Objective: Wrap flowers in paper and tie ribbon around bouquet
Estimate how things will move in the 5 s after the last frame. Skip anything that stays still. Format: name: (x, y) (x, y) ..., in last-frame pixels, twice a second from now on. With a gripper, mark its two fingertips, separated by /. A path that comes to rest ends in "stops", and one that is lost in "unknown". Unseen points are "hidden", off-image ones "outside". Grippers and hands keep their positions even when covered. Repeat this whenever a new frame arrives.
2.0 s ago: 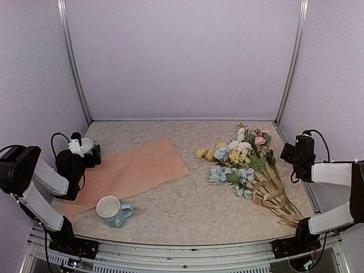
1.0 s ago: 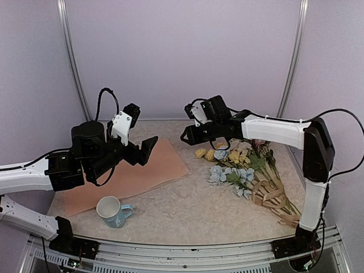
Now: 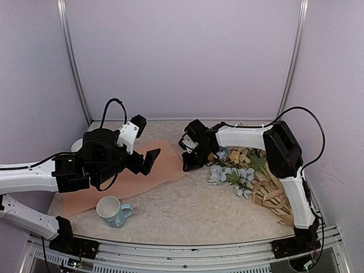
peach and cream wrapping paper: (125, 174) (119, 176) (116, 176) (119, 172) (149, 138) (171, 120) (176, 121) (176, 122) (175, 122) (179, 129) (183, 141)
robot's left gripper: (136, 135)/(159, 150) (136, 136)/(159, 152) (133, 137)/(157, 151) (135, 142)/(155, 157) (147, 138)/(166, 159) (162, 116)/(186, 138) (179, 100)/(205, 117) (193, 95)/(206, 100) (192, 94)/(200, 97) (198, 97)/(199, 97) (176, 90)/(177, 90)
robot's right gripper: (184, 170)/(187, 170) (179, 173)/(182, 172) (170, 171)/(174, 171) (171, 165)/(171, 165) (184, 109)/(184, 109) (196, 78)/(196, 77) (195, 68)/(195, 68) (194, 70)/(194, 70) (193, 71)/(193, 71) (191, 78)/(198, 77) (224, 126)/(236, 121)

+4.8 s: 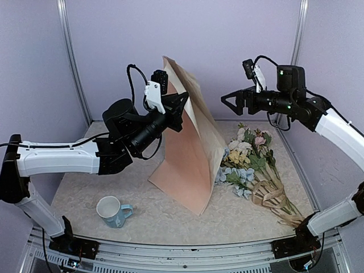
peach and cream wrapping paper: (188, 142) (175, 140) (162, 139) (168, 145) (188, 153) (206, 159) (205, 161) (204, 163) (202, 180) (199, 184) (192, 185)
blue flower stem: (245, 185) (245, 185) (246, 180) (268, 164) (270, 163) stops
white flower stem: (257, 156) (257, 156) (258, 155) (278, 145) stops
white double-bloom flower stem: (257, 166) (257, 166) (259, 163) (276, 153) stops
dusty pink rose stem: (270, 160) (270, 160) (271, 159) (285, 152) stops
light pink flower stem: (270, 164) (270, 164) (271, 163) (290, 152) stops
yellow flower stem: (237, 165) (237, 165) (240, 162) (260, 148) stops
tan ribbon: (274, 198) (274, 198) (272, 197) (285, 190) stops
robot's left gripper: (187, 94)/(187, 94) (160, 88)/(160, 88) (160, 89)/(160, 89) (174, 92)/(174, 92) (203, 108)/(203, 108) (261, 150)/(261, 150) (221, 116)/(221, 116) (158, 102)/(158, 102) (164, 126)/(164, 126) (158, 133)/(158, 133) (154, 120)/(154, 120)
robot's right gripper: (221, 100)/(237, 94) (230, 179)/(237, 176) (226, 176)/(232, 175) (252, 161)/(260, 160) (235, 132)/(245, 124) (243, 121)/(258, 116) (255, 113)/(274, 109) (244, 122)/(261, 119) (232, 141)/(246, 138) (224, 173)/(240, 167) (226, 177)/(241, 171)

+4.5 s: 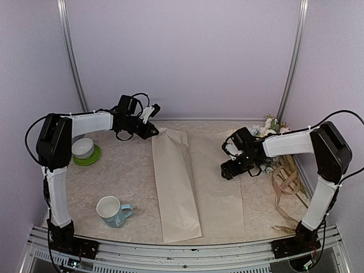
peach and cream wrapping paper: (198, 184) (191, 185) (184, 187) (178, 188) (177, 188) (180, 182) (182, 177) stops
blue flower stem: (271, 163) (271, 163) (271, 163) (271, 163) (271, 163) (272, 164) (272, 163) (270, 163) (269, 162) (270, 136) (268, 93)
tan ribbon: (286, 189) (286, 189) (286, 189) (286, 189) (286, 189) (286, 189) (286, 189) (286, 189) (286, 189) (286, 182) (286, 170)
robot's left gripper: (157, 133)/(157, 133) (154, 119)/(154, 119) (160, 115)/(162, 116) (155, 109)/(170, 119) (150, 159)/(159, 164) (154, 162)/(164, 168) (155, 156)/(165, 162) (151, 138)/(168, 147) (152, 136)/(169, 147) (156, 137)/(173, 149) (166, 129)/(182, 144)
robot's right gripper: (223, 175)/(239, 168) (226, 177)/(242, 171) (224, 191)/(240, 184) (219, 180)/(236, 172) (222, 164)/(234, 158) (229, 169)/(241, 165) (233, 170)/(245, 166) (262, 141)/(274, 141) (259, 153)/(269, 151) (266, 127)/(267, 127) (277, 71)/(278, 71)

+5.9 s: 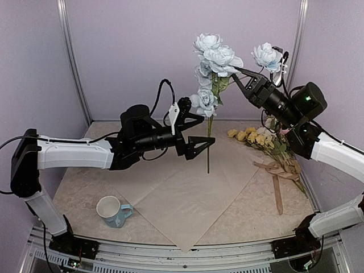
blue flower stem: (217, 86) (210, 94) (192, 115) (183, 136) (185, 143) (189, 146) stops
white flower stem: (280, 145) (280, 145) (280, 145) (280, 145) (280, 145) (280, 145) (280, 145) (280, 145) (280, 145) (279, 129) (275, 76)
robot's left gripper: (204, 119)/(214, 140) (212, 132)/(212, 133) (186, 137)/(187, 137) (180, 154)/(181, 154) (175, 155)/(183, 152) (173, 133)/(192, 134) (173, 132)/(193, 138) (173, 135)/(193, 142) stops
robot's right gripper: (231, 69)/(231, 69) (224, 73)/(224, 73) (218, 85)/(238, 88) (216, 113)/(238, 111) (241, 124)/(260, 123) (282, 143)/(290, 143) (286, 155)/(291, 154) (284, 148)/(289, 147) (282, 156)/(287, 154) (283, 149)/(284, 148) (288, 98)/(290, 98)

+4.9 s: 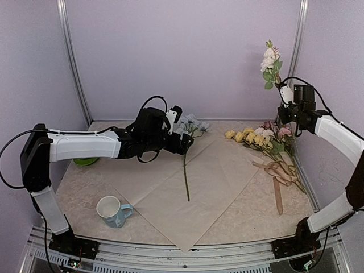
white flower stem: (276, 82) (271, 54) (173, 125) (175, 132) (180, 148) stops
white double-bloom flower stem: (275, 150) (275, 150) (275, 150) (275, 150) (275, 150) (275, 150) (276, 151) (277, 152) (279, 123) (285, 68) (214, 107)
robot's left gripper: (172, 134)/(193, 141) (168, 132)/(188, 139) (150, 134)/(171, 138) (144, 141)/(164, 144) (144, 154)/(164, 158) (144, 147)/(164, 152) (146, 139)/(165, 144) (145, 139)/(165, 144) (146, 139)/(165, 144) (146, 139)/(166, 145) (145, 136)/(165, 141)
robot's right gripper: (284, 108)/(286, 108) (259, 80)/(260, 80) (170, 137)/(171, 137) (171, 141)/(173, 141) (195, 119)/(206, 118) (275, 143)/(287, 144) (278, 153)/(285, 153) (277, 155)/(278, 156) (277, 139)/(278, 138) (289, 84)/(290, 84) (199, 122)/(200, 122)

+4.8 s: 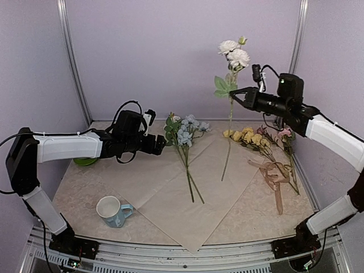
white double-bloom flower stem: (231, 88) (193, 132) (190, 144) stops
dusty pink rose stem: (279, 147) (279, 147) (279, 147) (279, 147) (279, 147) (280, 147) (279, 121) (240, 95) (201, 80) (191, 99) (183, 128)
robot's left gripper: (145, 137)/(166, 143) (143, 135)/(164, 140) (143, 135)/(164, 140) (144, 136)/(164, 142) (144, 138)/(164, 143) (144, 139)/(165, 145) (145, 137)/(165, 143) (153, 136)/(173, 144) (193, 131)/(199, 138) (195, 131)/(195, 131) (187, 155)/(187, 155)
robot's right gripper: (232, 93)/(232, 93) (193, 131)/(194, 131) (196, 128)/(212, 129) (276, 135)/(284, 135) (290, 154)/(296, 154) (289, 160)/(290, 160) (293, 143)/(293, 143) (273, 92)/(273, 92) (201, 110)/(201, 110) (190, 116)/(191, 116) (204, 114)/(216, 115)

